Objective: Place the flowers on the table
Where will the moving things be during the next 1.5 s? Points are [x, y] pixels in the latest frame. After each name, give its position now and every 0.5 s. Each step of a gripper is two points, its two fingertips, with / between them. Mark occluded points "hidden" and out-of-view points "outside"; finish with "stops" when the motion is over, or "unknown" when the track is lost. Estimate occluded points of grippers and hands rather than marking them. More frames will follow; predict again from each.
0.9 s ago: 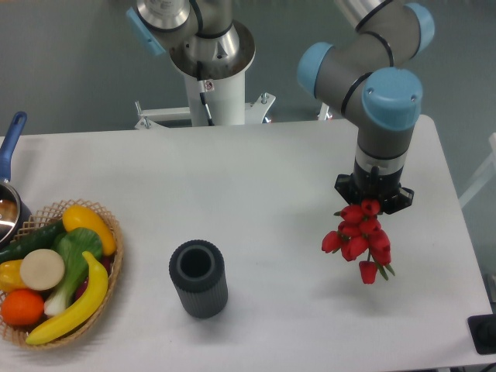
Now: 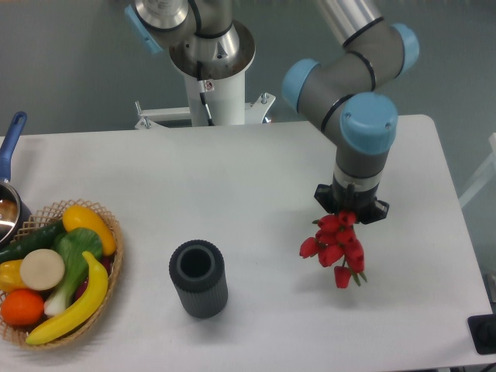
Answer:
bunch of red tulips: [338, 246] [314, 254] [302, 258] [303, 257]
black robot gripper: [343, 226]/[355, 229] [322, 227]/[355, 236] [316, 222]/[363, 234] [324, 215]/[372, 226]

